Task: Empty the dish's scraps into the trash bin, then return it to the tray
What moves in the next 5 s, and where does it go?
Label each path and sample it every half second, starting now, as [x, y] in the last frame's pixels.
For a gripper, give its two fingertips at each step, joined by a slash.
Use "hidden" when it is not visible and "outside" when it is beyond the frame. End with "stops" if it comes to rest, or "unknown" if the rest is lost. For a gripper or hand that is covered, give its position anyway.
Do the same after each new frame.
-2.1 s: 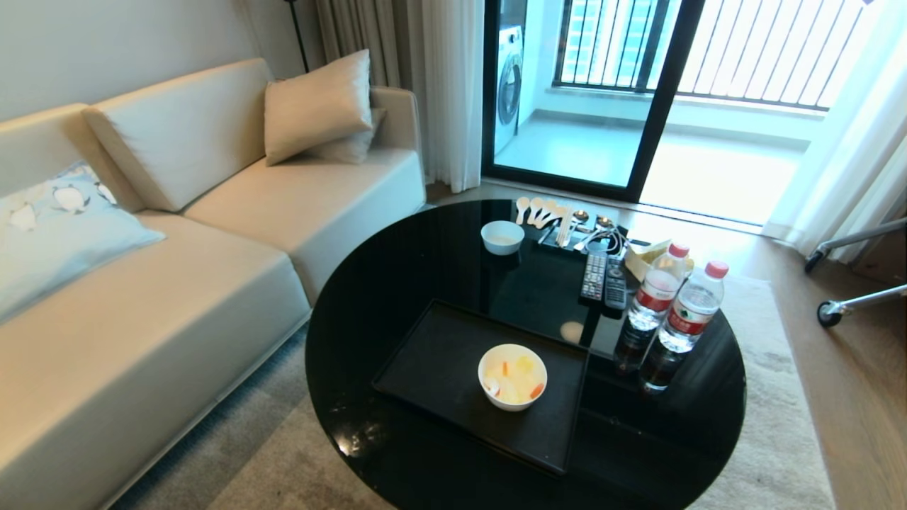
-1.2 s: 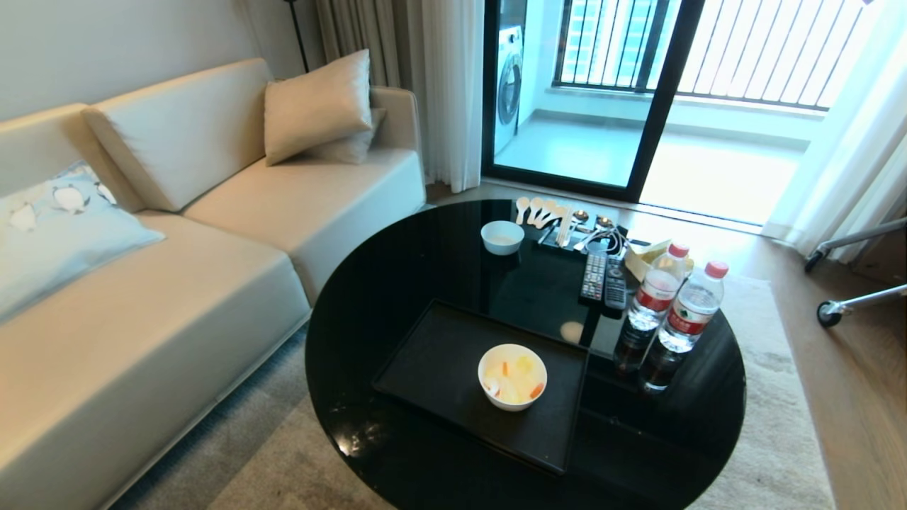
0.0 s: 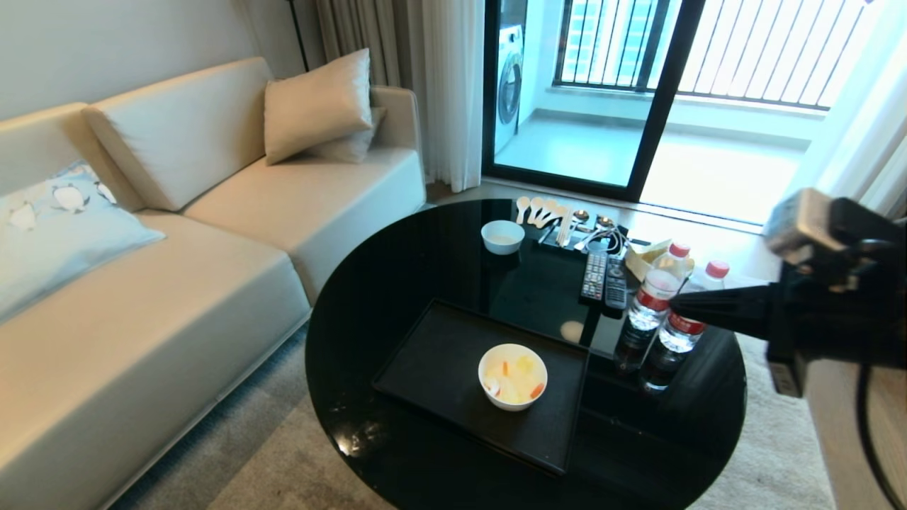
robot's right gripper: [669, 305]/[669, 303] [542, 308]/[543, 307] [537, 341]/[539, 341] [537, 367]/[557, 358] [526, 384]/[565, 369] [515, 372]/[560, 355] [527, 370]/[574, 354] [530, 376]/[577, 359] [532, 377]/[573, 362] [552, 375]/[554, 374] [553, 376]/[554, 376]

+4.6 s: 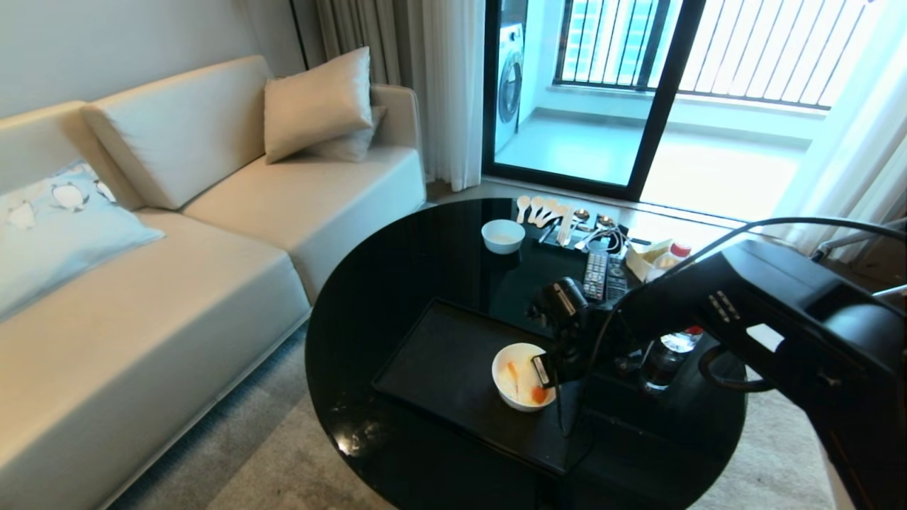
white bowl with vegetable scraps: [526, 377] [527, 377] [546, 385] [566, 394] [602, 407] [651, 428] [698, 458] [745, 481] [787, 509] [794, 509] [801, 509]
robot's right gripper: [553, 375]/[554, 375] [554, 376]/[555, 376] [567, 380]/[569, 380] [591, 385]/[592, 384] [629, 396]/[631, 396] [683, 421]/[686, 421] [727, 450]/[729, 451] [789, 491]/[791, 491] outside outside outside

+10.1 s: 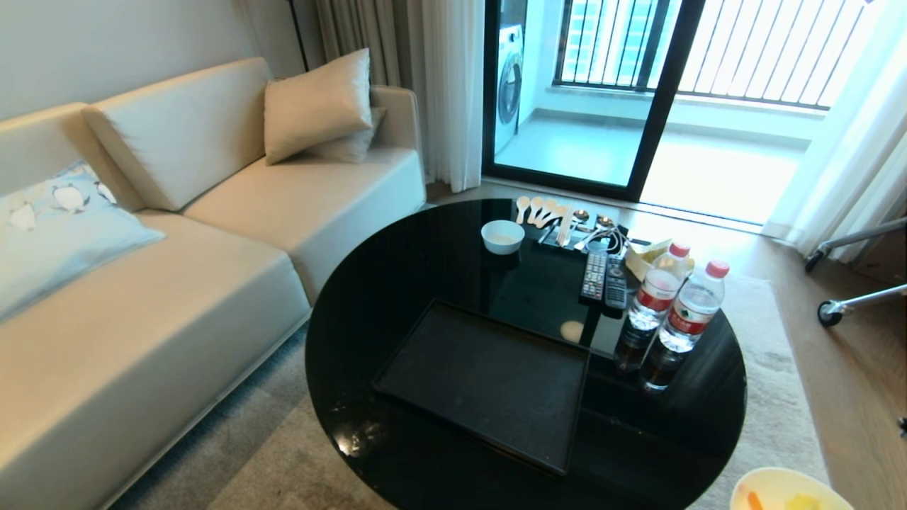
white bowl with vegetable scraps: [796, 509] [796, 509] [797, 509] [800, 509] [805, 509] [811, 509] [814, 509] [817, 509] [820, 509] stops

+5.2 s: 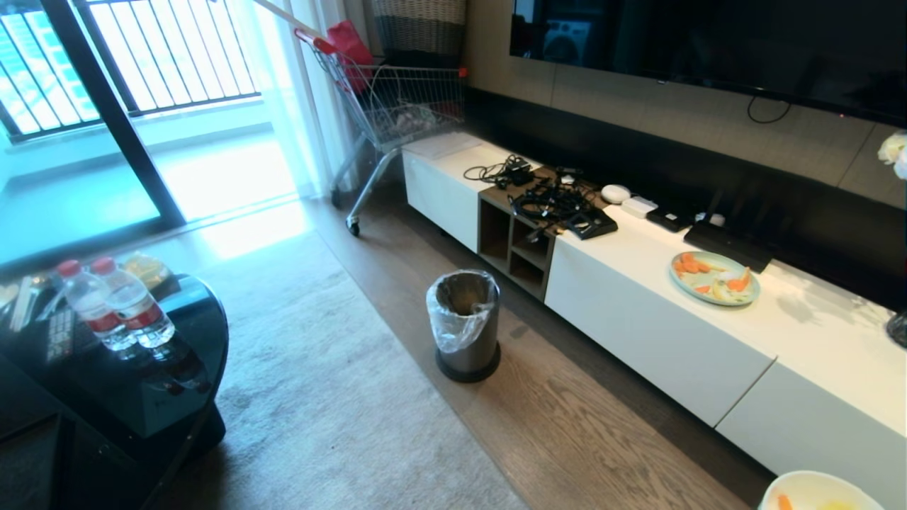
white bowl with vegetable scraps: [823, 509] [822, 509] [823, 509] [825, 509] [825, 509] [825, 509] [825, 509] [823, 509] [821, 494] [816, 469] [800, 436]
robot's right gripper: outside outside outside outside outside outside outside outside outside [856, 472]/[859, 472] [836, 437]/[839, 437]

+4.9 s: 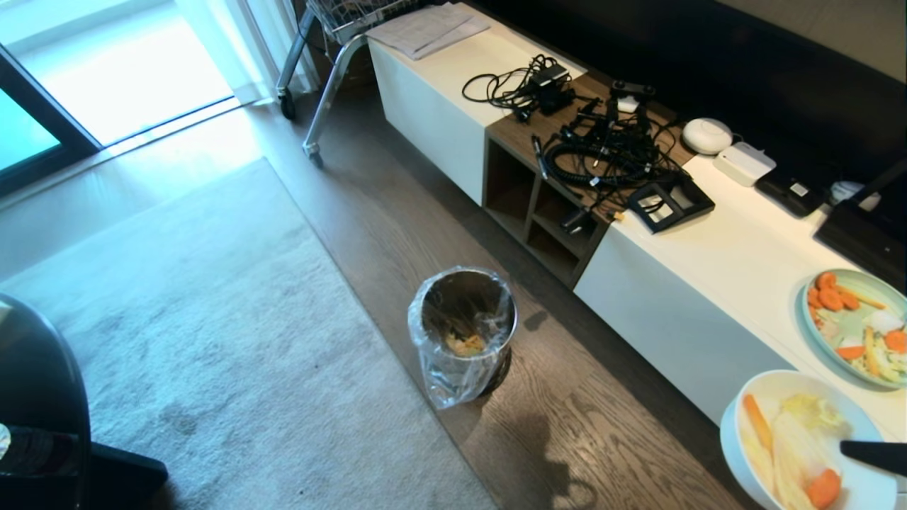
white bowl with vegetable scraps: [805, 446] [786, 409] [775, 393] [759, 353] [756, 341] [694, 279] [588, 231] [518, 230] [507, 214] [501, 197] [494, 181]
robot's right gripper: [840, 445]/[843, 446] [819, 405]/[821, 405] [806, 387]/[808, 388] [789, 346]/[791, 346] [788, 335]/[790, 335] [735, 266]/[737, 266] [618, 219]/[620, 219] [553, 216]/[555, 215] [541, 191]/[544, 190] [534, 155]/[536, 153] [528, 147]/[530, 145]

